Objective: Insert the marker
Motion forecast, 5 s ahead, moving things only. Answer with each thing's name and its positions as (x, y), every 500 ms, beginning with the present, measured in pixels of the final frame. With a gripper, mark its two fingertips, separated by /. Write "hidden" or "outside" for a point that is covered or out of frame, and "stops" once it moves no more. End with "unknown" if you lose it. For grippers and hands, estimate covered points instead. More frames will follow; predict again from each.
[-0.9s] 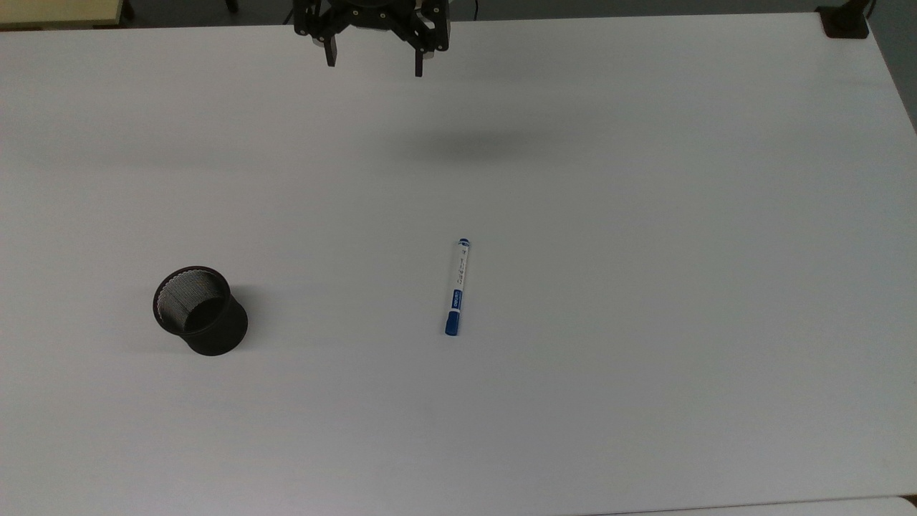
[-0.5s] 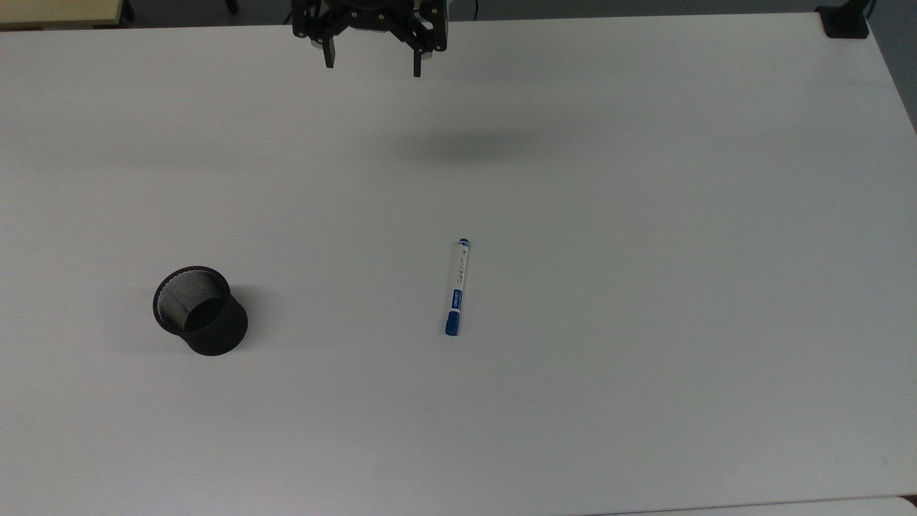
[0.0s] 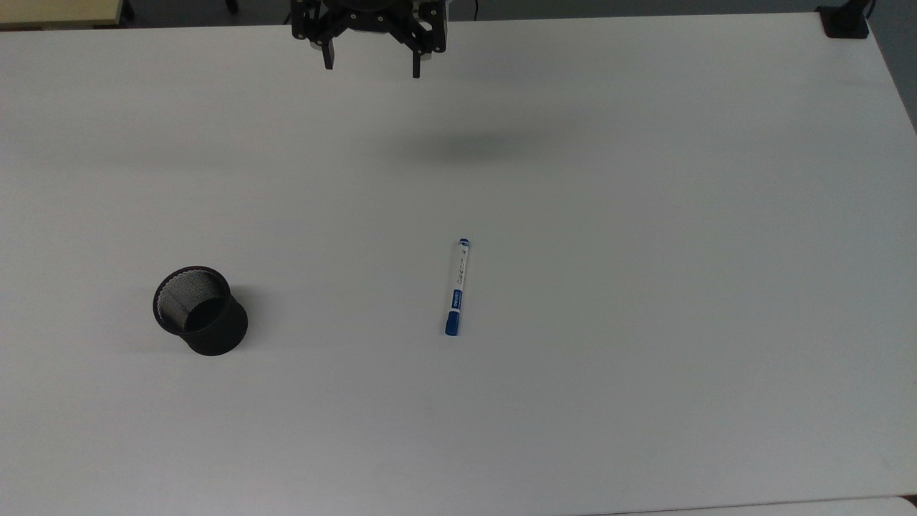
white marker with blue cap: (457, 287) (457, 287) (457, 287) (457, 287) (457, 287) (452, 288) (438, 296) (441, 298) (441, 298) (430, 304) (283, 298)
gripper: (332, 64)/(412, 72) (349, 162)/(425, 166) (405, 262)/(472, 270) (423, 303)/(472, 312) (437, 318)/(463, 323) (441, 324)/(455, 327) (421, 330)/(442, 335) (420, 330)/(444, 335) (417, 330)/(448, 337) (419, 339)/(431, 341) (261, 321)/(274, 327)

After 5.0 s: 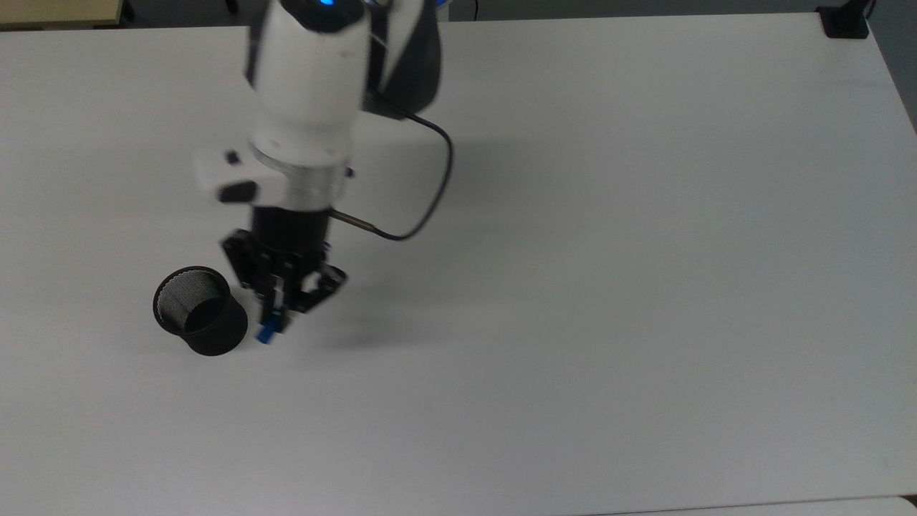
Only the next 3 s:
white marker with blue cap: (291, 298) (176, 299) (174, 315) (168, 315) (185, 313) stops
gripper: (274, 325)/(287, 331) (142, 317)/(155, 323) (143, 337)/(155, 342) (129, 334)/(143, 341) (120, 319)/(184, 347) (263, 260)/(339, 285) (322, 104)/(405, 112)

